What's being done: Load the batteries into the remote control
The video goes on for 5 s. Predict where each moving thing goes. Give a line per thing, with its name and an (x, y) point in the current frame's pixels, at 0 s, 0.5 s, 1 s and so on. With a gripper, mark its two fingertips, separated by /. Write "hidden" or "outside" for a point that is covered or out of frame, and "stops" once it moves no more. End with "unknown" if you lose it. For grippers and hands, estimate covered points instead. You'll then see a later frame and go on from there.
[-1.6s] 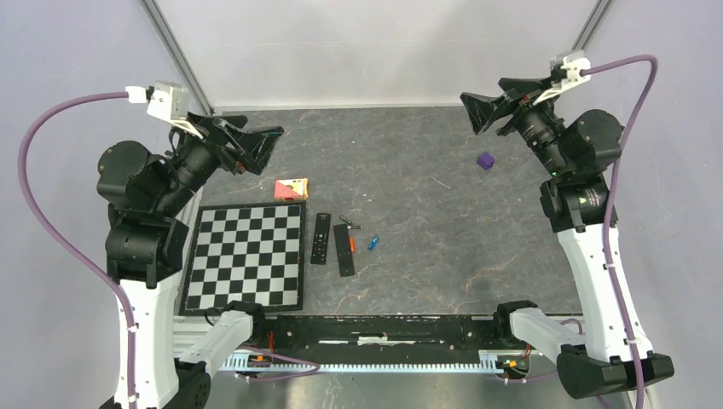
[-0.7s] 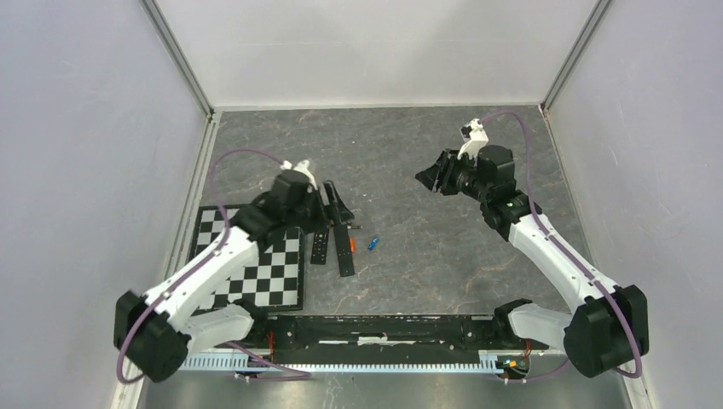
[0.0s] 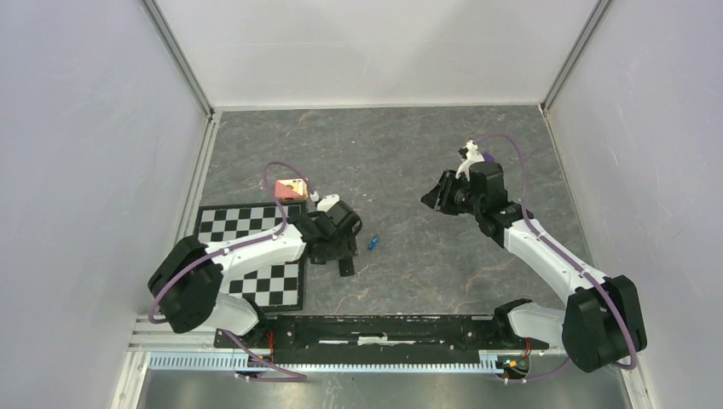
long black remote control: (343, 250) (343, 250) (343, 249) (348, 230) (368, 215) (378, 211) (379, 209) (385, 204) (390, 195) (383, 185) (372, 187)
black battery cover: hidden hidden hidden (358, 199) (374, 196) (386, 194) hidden hidden hidden hidden (392, 180)
robot's left gripper: (332, 255)/(353, 251) (333, 259)/(351, 256) (340, 256)/(346, 255) (339, 237)/(348, 237) (370, 222)/(377, 224) (372, 215)/(380, 218) (362, 194)/(384, 211) (375, 202)/(382, 217) (375, 202)/(376, 204) (369, 198)/(369, 199) (374, 191)/(374, 192)
robot's right gripper: (422, 199)/(429, 200) (424, 208)/(429, 209) (425, 213)/(430, 214) (412, 217)/(421, 218) (375, 182)/(388, 185) (378, 191)/(384, 193) (385, 197)/(387, 198) (385, 193)/(386, 195) (383, 196)/(385, 198) (390, 176)/(408, 197) (393, 178)/(404, 161)

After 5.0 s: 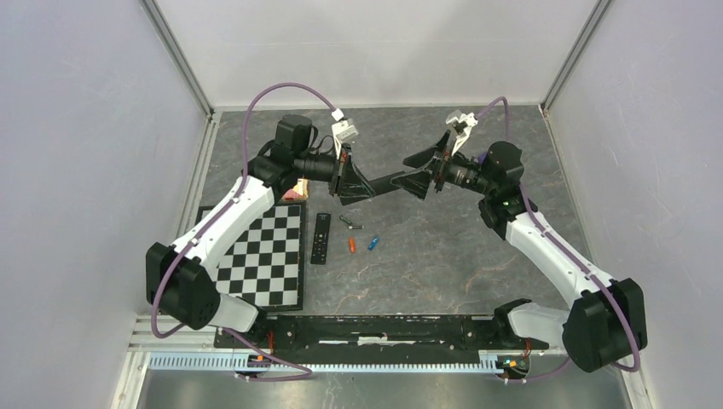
long black remote control: (373, 188) (370, 189) (366, 190) (364, 190) (366, 192) (364, 191) (361, 189) (358, 188) (355, 195) (356, 203) (354, 205)
black battery cover: (393, 181) (390, 182) (387, 183) (385, 184) (385, 186) (379, 209) (370, 242) (362, 274) (345, 288) stops
robot's left gripper: (375, 192)/(375, 192) (376, 196)/(376, 196) (369, 194)/(369, 194) (367, 196)/(367, 196) (368, 196)/(368, 196) (367, 192)/(367, 192) (363, 195)/(363, 196) (362, 191)/(362, 191) (356, 197)/(356, 197) (359, 211)/(359, 211) (356, 210)/(356, 210)
robot's right gripper: (393, 179)/(403, 161) (383, 187)/(383, 176) (380, 190)/(381, 178) (382, 187)/(382, 186) (385, 188)/(385, 187) (386, 184)/(385, 181) (401, 173)/(403, 168) (406, 185)/(417, 182) (391, 232)/(405, 220) (387, 190)/(396, 171) (375, 203)/(374, 188)

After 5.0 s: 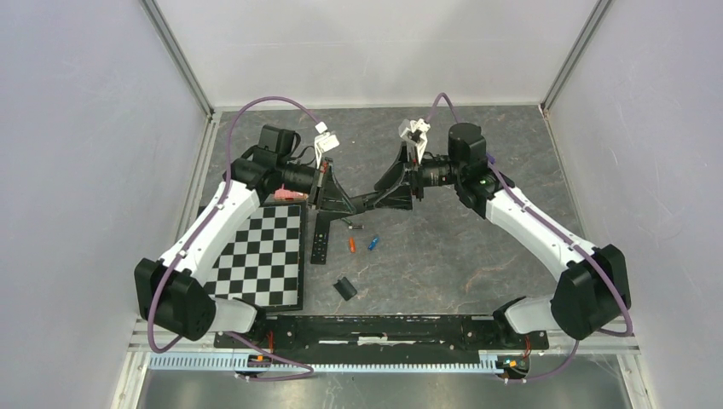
long black remote control: (354, 206) (353, 191) (357, 169) (360, 147) (354, 141) (339, 148) (318, 163) (291, 173) (285, 180) stops
robot's left gripper: (356, 210)/(356, 210) (353, 200)/(356, 212) (316, 136)/(336, 141) (343, 131)/(348, 130) (345, 128)/(347, 126) (349, 133)/(349, 133) (323, 155)/(323, 155) (287, 164)/(287, 164) (282, 169)/(282, 169) stops
robot's right gripper: (375, 204)/(374, 188) (371, 202)/(371, 202) (380, 166)/(380, 166) (380, 149)/(380, 149) (375, 150)/(375, 150) (368, 159)/(374, 162) (371, 202)/(386, 198) (340, 245)/(352, 238) (348, 245)/(356, 241) stops

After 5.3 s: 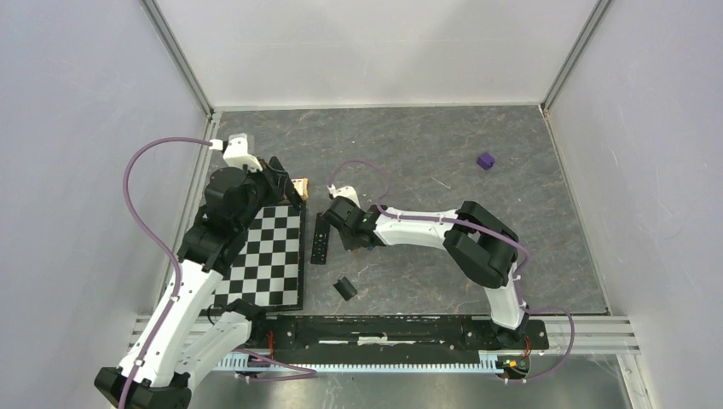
long black remote control: (286, 182) (319, 192) (363, 179) (367, 166) (369, 158) (369, 158) (369, 159) (367, 152) stops
orange battery: (351, 244) hidden (374, 167) (377, 171) (378, 174) (376, 176) (376, 175) hidden hidden (376, 172) hidden
robot's left gripper: (284, 172)/(284, 172) (319, 182)/(319, 182) (362, 166)/(362, 166) (367, 146)/(367, 146) (367, 142)/(367, 142) (367, 143)/(367, 143) (367, 144)/(367, 144) (364, 138)/(364, 138) stops
robot's right gripper: (353, 240)/(353, 240) (369, 207)/(369, 207) (374, 161)/(374, 161) (376, 163)/(376, 163) (376, 168)/(376, 168) (372, 175)/(376, 172) (375, 172)/(384, 167) (376, 157)/(403, 158) (368, 160)/(385, 172) (363, 153)/(376, 167) (362, 156)/(371, 168)

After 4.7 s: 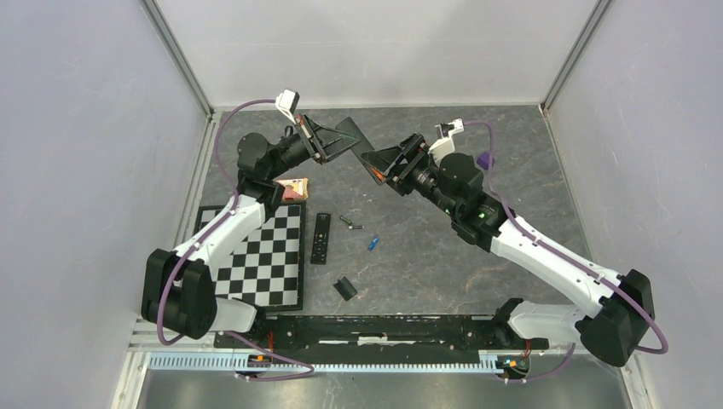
robot's right gripper: (363, 154)/(374, 167) (362, 159)/(371, 169) (363, 160)/(369, 169) (363, 157)/(375, 171) (381, 155)/(393, 160) (387, 161)/(394, 162) (386, 163)/(391, 163) (384, 165)/(388, 165) (382, 168)/(388, 167) (382, 168)/(390, 166) (377, 162)/(397, 164)

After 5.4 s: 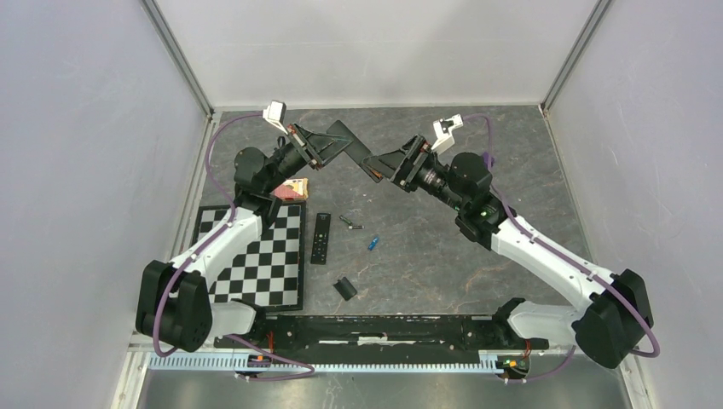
robot's right gripper: (364, 160)/(376, 168) (361, 160)/(369, 166) (363, 160)/(367, 164) (364, 162)/(367, 164) (372, 159)/(382, 161) (383, 157)/(388, 156) (380, 162)/(393, 158) (382, 160)/(391, 158) (378, 161)/(382, 158) (370, 165)/(373, 163) (365, 174)/(369, 171)

